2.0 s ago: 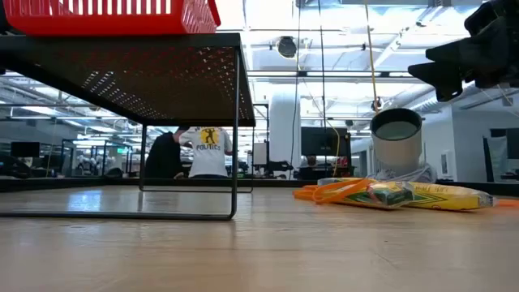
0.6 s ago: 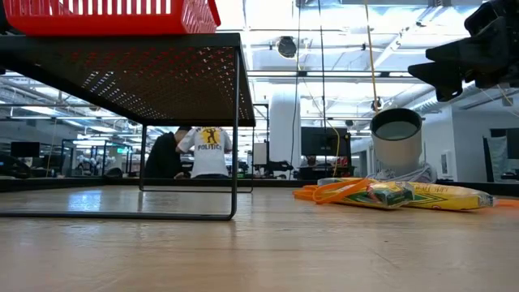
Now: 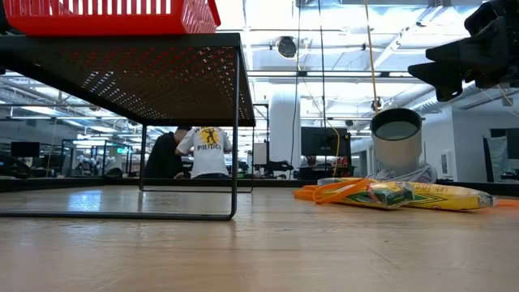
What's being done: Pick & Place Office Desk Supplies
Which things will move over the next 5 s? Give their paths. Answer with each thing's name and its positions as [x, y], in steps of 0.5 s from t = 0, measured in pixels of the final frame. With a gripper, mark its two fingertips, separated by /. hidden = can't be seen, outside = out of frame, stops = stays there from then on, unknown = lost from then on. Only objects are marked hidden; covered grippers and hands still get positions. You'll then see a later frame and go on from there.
yellow coil keychain: hidden hidden hidden hidden hidden hidden hidden hidden [417, 183] [404, 167] [376, 125]
robot's right gripper: [428, 82]/[412, 92] [428, 82]/[412, 92] [428, 82]/[412, 92] [428, 81]/[412, 92] [421, 70]/[409, 91] [403, 103]/[408, 112] [418, 171]/[427, 172] [430, 195]/[439, 192] [436, 196]/[437, 195] [403, 169]/[404, 169] [364, 108]/[365, 109]

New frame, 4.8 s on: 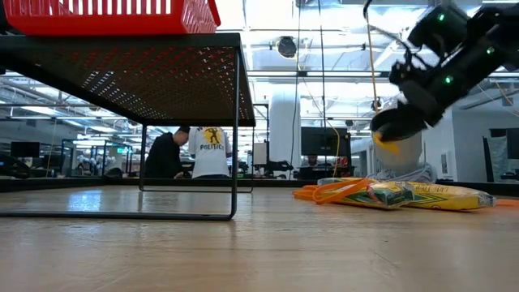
yellow coil keychain: [386, 143] [360, 98] [348, 72] [337, 56] hidden hidden hidden hidden hidden [291, 1] [291, 2]
robot's left gripper: [87, 39]/[26, 10] [88, 17]/outside [90, 1]/outside [115, 18]/outside outside outside outside [287, 1]/outside outside outside outside
robot's right gripper: [380, 134]/[381, 134] [352, 84]/[352, 85] [347, 57]/[347, 58] [339, 55]/[339, 57] [324, 11]/[323, 13] outside outside outside outside outside outside

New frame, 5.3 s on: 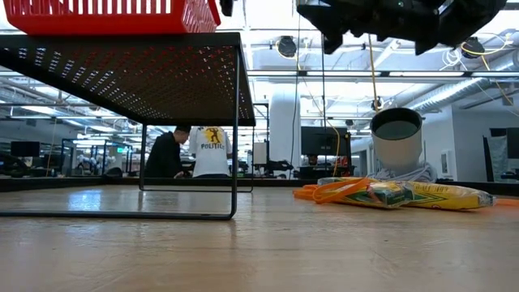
orange coil keychain: hidden hidden hidden hidden hidden hidden hidden hidden hidden [337, 159] [319, 123]
robot's left gripper: outside [221, 27]/[222, 26] [199, 62]/[199, 62] [194, 66]/[205, 63] [182, 40]/[188, 30] [168, 51]/[174, 38] [170, 54]/[177, 41] [170, 54]/[177, 41] [170, 54]/[177, 41] [170, 54]/[177, 39] [174, 41]/[180, 23]
robot's right gripper: outside/[300, 10] [327, 38]/[324, 49] [329, 47]/[327, 57] [329, 47]/[328, 57] [336, 63]/[334, 71] [358, 126]/[358, 127] [363, 182]/[362, 177] [363, 196]/[363, 193] [361, 192]/[361, 192] [344, 149]/[344, 149] [319, 112]/[320, 112]

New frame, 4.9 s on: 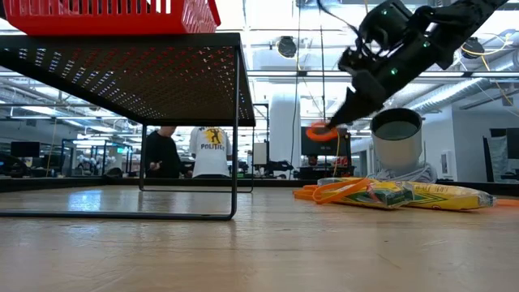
orange coil keychain: [322, 131] [309, 91] [296, 51] [289, 27] [290, 27] [284, 29] [259, 22] [244, 18] hidden hidden hidden
robot's left gripper: [172, 44]/[179, 27] [198, 31]/[203, 11] [259, 13]/outside [284, 34]/[291, 24] [286, 32]/[287, 31] [286, 30]/[288, 28] [267, 12]/[268, 10] [229, 24]/[230, 23] [203, 63]/[204, 62] [201, 66]/[204, 64] [200, 65]/[208, 56]
robot's right gripper: [327, 122]/[327, 122] [303, 63]/[303, 63] [303, 22]/[303, 23] [303, 21]/[303, 22] [303, 21]/[303, 22] [306, 26]/[302, 33] [329, 51]/[328, 58] [346, 63]/[345, 69] stops

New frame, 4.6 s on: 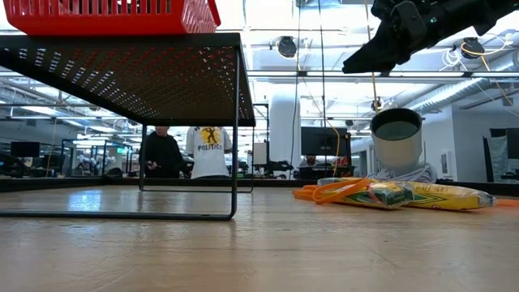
orange coil keychain: [314, 188] [314, 188] [314, 188] [314, 188] [314, 188] [312, 187] [311, 178] [318, 141] [343, 128] [342, 119] [339, 77]
robot's left gripper: [201, 67]/[204, 63] [199, 54]/[207, 42] [173, 48]/[178, 35] [175, 55]/[180, 43] stops
robot's right gripper: [347, 64]/[345, 69] [344, 65]/[343, 71] [325, 90]/[326, 94] [321, 153]/[325, 153] [317, 184]/[320, 183] [322, 200]/[324, 198] [318, 189]/[319, 188] [317, 134]/[318, 135] [347, 120]/[347, 120] [337, 115]/[338, 116] [337, 78]/[336, 80]

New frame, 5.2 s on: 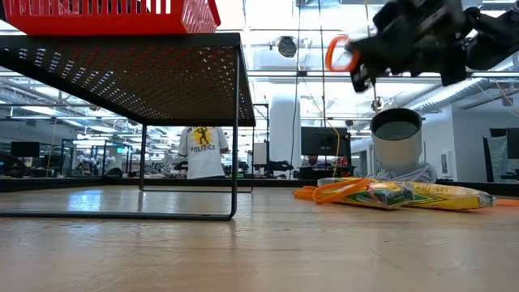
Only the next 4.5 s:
orange coil keychain: [342, 54] [344, 33] [340, 15] [331, 7] [321, 12] [312, 16] [310, 17] [310, 19] [285, 16] hidden
robot's left gripper: [176, 55]/[182, 40] [203, 40]/[205, 18] [267, 23]/[269, 2] [310, 28]/[313, 7] [312, 18]/outside [313, 15]/[314, 5] [313, 13]/[314, 8] [312, 15]/[313, 10] [300, 8]/[301, 6] [235, 31]/[236, 30]
robot's right gripper: [351, 39]/[349, 41] [366, 6]/[363, 9] outside outside [321, 1]/[319, 4] [321, 3]/[319, 6] [321, 5]/[318, 7] [321, 9]/[316, 16] [344, 30]/[331, 46] [352, 38]/[340, 53]

